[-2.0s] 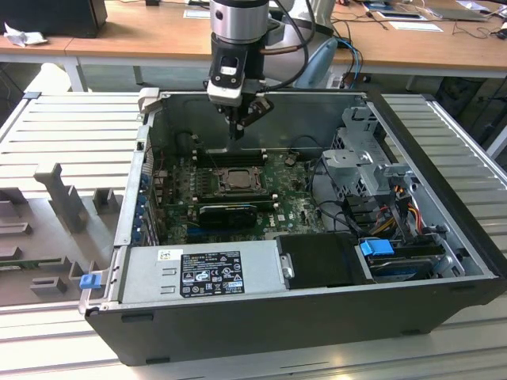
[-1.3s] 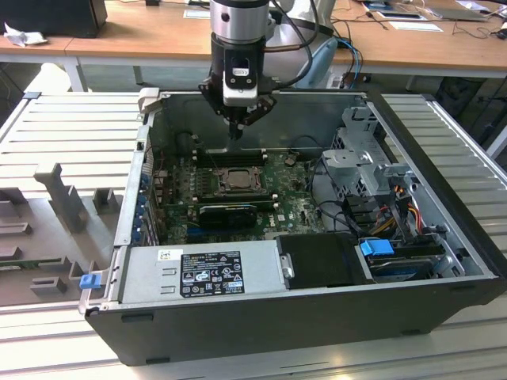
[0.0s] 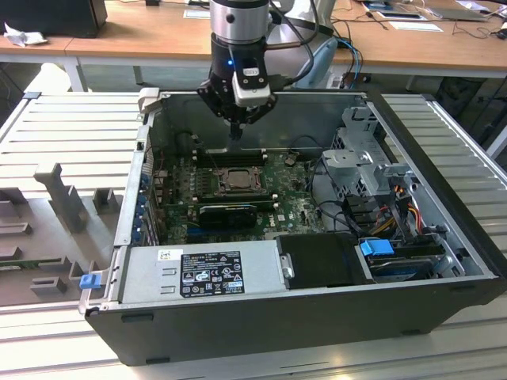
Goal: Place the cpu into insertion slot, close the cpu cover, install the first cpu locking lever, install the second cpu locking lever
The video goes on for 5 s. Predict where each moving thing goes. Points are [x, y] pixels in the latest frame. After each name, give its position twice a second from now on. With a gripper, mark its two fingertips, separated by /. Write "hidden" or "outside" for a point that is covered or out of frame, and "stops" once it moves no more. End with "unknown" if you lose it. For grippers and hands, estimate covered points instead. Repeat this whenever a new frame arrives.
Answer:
gripper: [237, 139]/[236, 139] [237, 139]/[236, 139] [237, 139]/[237, 139] [237, 139]/[237, 139] [238, 139]/[238, 139] [237, 140]/[237, 140] [231, 141]/[231, 141] [229, 142]/[228, 142] [227, 142]/[227, 142] [223, 143]/[223, 143] [219, 148]/[219, 148]

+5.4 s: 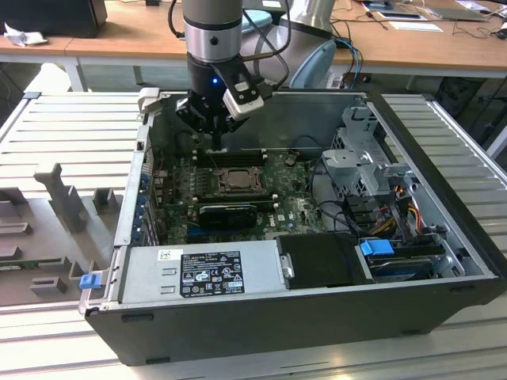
gripper: [216, 149]/[216, 149] [210, 152]/[210, 152] [202, 153]/[202, 153] [198, 154]/[198, 154] [198, 155]/[197, 155] [198, 153]/[197, 153] [198, 151]/[197, 151] [198, 149]/[198, 149] [200, 149]/[200, 149] [204, 149]/[203, 149] [210, 149]/[209, 149]

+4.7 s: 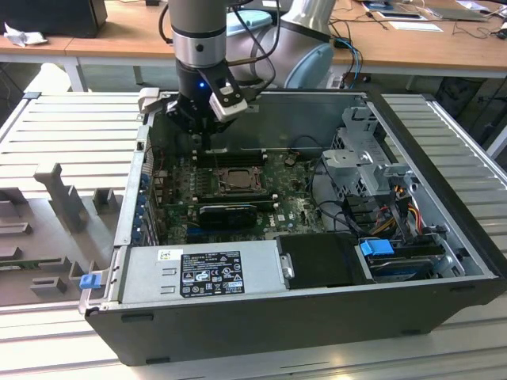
metal CPU locking lever: [215, 158] [217, 158] [225, 159] [234, 161] stops
gripper: [206, 149]/[206, 149] [212, 149]/[212, 149] [218, 149]/[217, 149] [223, 149]/[223, 149] [227, 149]/[226, 149] [227, 150]/[226, 150] [228, 154]/[228, 154] [233, 157]/[232, 157] [235, 158]/[235, 158] [239, 157]/[239, 157] [242, 157]/[242, 157]

